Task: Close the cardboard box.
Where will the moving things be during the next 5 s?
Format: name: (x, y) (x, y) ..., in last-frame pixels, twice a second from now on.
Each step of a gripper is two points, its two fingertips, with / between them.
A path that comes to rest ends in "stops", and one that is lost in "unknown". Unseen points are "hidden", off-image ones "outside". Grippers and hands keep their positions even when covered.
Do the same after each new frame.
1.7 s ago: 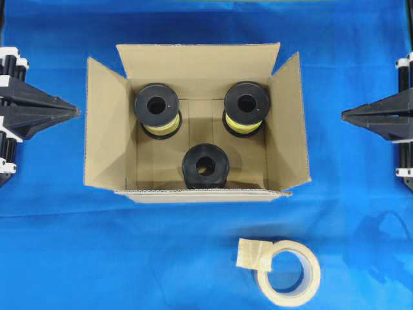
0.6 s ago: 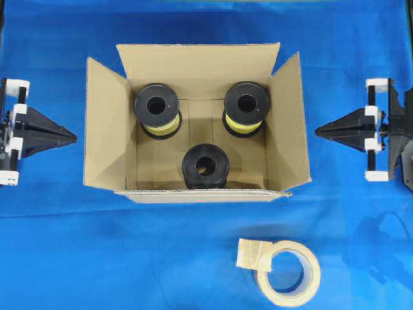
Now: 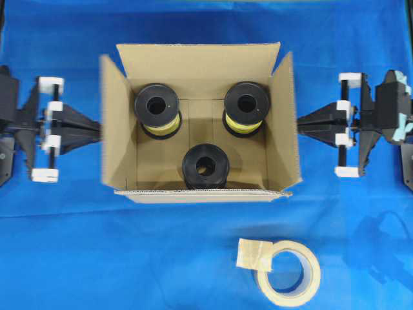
cardboard box: (200, 125) (200, 124) (201, 123) (201, 123) (201, 116) stops
robot's left gripper: (105, 133)/(105, 136) (156, 121)/(156, 124) (179, 127)/(179, 130) (196, 117)/(196, 120) (232, 82)/(233, 84) (230, 79)/(231, 81) (230, 82)/(230, 84) (228, 83)/(228, 85) stops
robot's right gripper: (293, 129)/(293, 124) (257, 124)/(257, 118) (235, 127)/(235, 122) (235, 124)/(236, 120) (235, 124)/(236, 120) (235, 124)/(235, 119) (237, 120)/(238, 115) (280, 157)/(279, 150) (281, 238)/(279, 232) (274, 228)/(272, 222) (261, 157)/(261, 151)

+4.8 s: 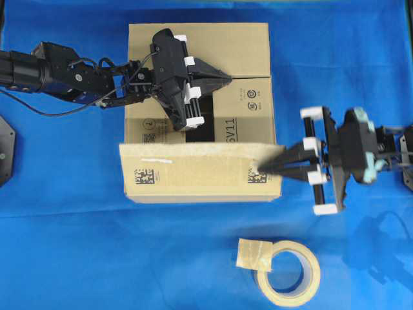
cardboard box: (201, 114) (201, 112) (201, 111) (201, 111) (201, 111) (201, 111) (201, 113) (201, 116) (201, 139) stops
robot's left gripper: (227, 84)/(228, 86) (227, 84)/(228, 87) (227, 85)/(228, 88) (227, 60)/(227, 63) outside outside/(195, 1) (192, 10)/(193, 12) (198, 28)/(199, 31) (197, 95)/(197, 98) (192, 118)/(193, 121) (186, 123)/(187, 126)
robot's right gripper: (263, 176)/(262, 170) (257, 156)/(257, 152) (255, 157)/(256, 152) (255, 156)/(255, 152) (254, 156)/(254, 151) (254, 156)/(254, 151) (253, 154)/(254, 149) (253, 153)/(253, 148) (253, 152)/(253, 148) (253, 152)/(253, 147) (252, 135)/(252, 130)

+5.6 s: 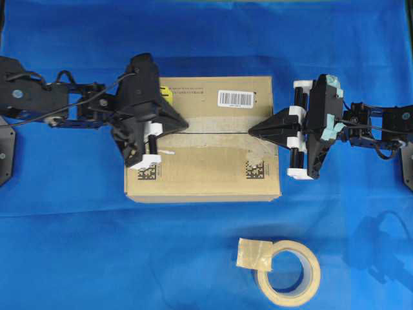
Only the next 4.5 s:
robot's left gripper: (185, 127)/(185, 129) (154, 126)/(155, 129) (138, 132)/(138, 135) (140, 136)/(140, 139) stops

